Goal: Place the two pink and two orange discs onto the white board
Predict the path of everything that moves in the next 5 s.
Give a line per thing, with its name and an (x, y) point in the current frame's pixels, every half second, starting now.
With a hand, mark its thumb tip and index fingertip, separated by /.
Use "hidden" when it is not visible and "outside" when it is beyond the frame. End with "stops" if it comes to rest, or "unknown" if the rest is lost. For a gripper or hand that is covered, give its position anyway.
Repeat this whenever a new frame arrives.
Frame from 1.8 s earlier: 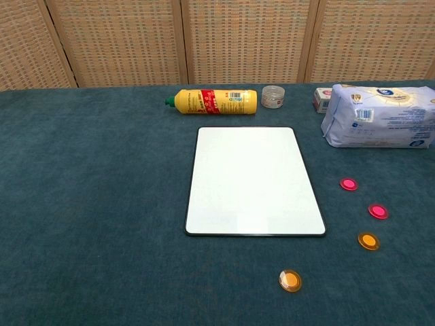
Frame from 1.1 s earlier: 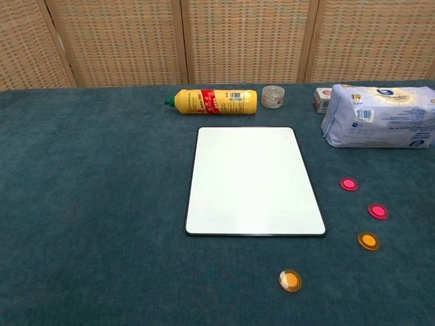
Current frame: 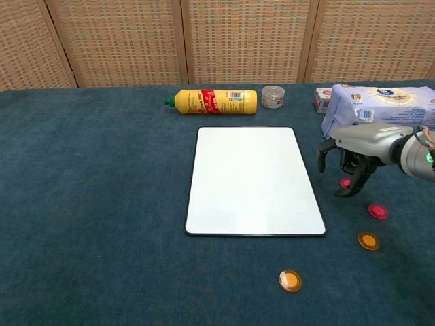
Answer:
pink disc: (349, 184) (349, 184) (349, 184) (349, 185) (351, 188) (320, 167) (259, 169) (234, 175) stops
right robot hand: (336, 194)/(322, 170) (342, 190)/(330, 172) (349, 192)/(337, 174) (355, 193)/(344, 177) (355, 196)/(348, 181) (322, 175)/(317, 161) (268, 165)/(252, 124) (279, 163)/(264, 126) (346, 181)/(333, 161) (381, 206)/(367, 186) (381, 217)/(367, 197)

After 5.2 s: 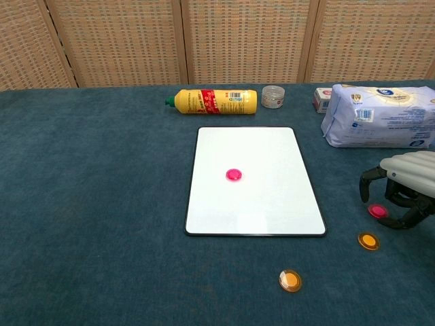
pink disc: (378, 211) (378, 211) (370, 204) (336, 182) (292, 165) (279, 164) stops
right robot hand: (379, 221)/(365, 200) (379, 223)/(366, 205) (370, 214)/(362, 197) (337, 191)/(329, 174) (295, 171)/(286, 152) (311, 178)/(296, 156) (358, 218)/(338, 193) (378, 242)/(359, 218) (372, 246)/(355, 223) (368, 251)/(351, 228) (369, 252)/(353, 229)

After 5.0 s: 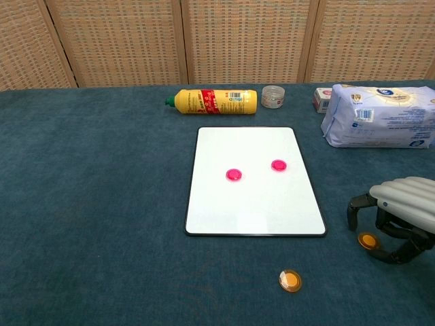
orange disc: (368, 241) (368, 241) (368, 241) (364, 237) (331, 203) (281, 183) (270, 192) stops
right robot hand: (369, 252)/(353, 229) (377, 254)/(361, 232) (376, 252)/(363, 233) (371, 247)/(359, 228) (338, 213)/(329, 194) (287, 191)/(278, 173) (284, 192)/(273, 174) (311, 211)/(295, 191) (330, 261)/(309, 235) (322, 287)/(299, 260) (309, 291)/(287, 264)

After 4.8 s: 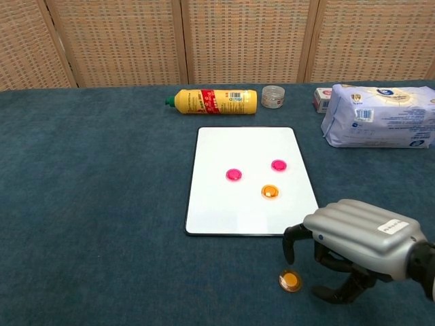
orange disc: (290, 280) (290, 280) (290, 280) (291, 282) (289, 276) (278, 251) (254, 214) (233, 198) (220, 195) (218, 192) (222, 196)
right robot hand: (314, 291)/(290, 263) (301, 292)/(281, 267) (295, 294)/(276, 270) (294, 297)/(278, 275) (291, 291)/(278, 270) (278, 265)/(267, 244) (253, 227)/(244, 209) (232, 210)/(224, 193) (219, 207)/(212, 191) (218, 204)/(210, 188) (222, 207)/(213, 190)

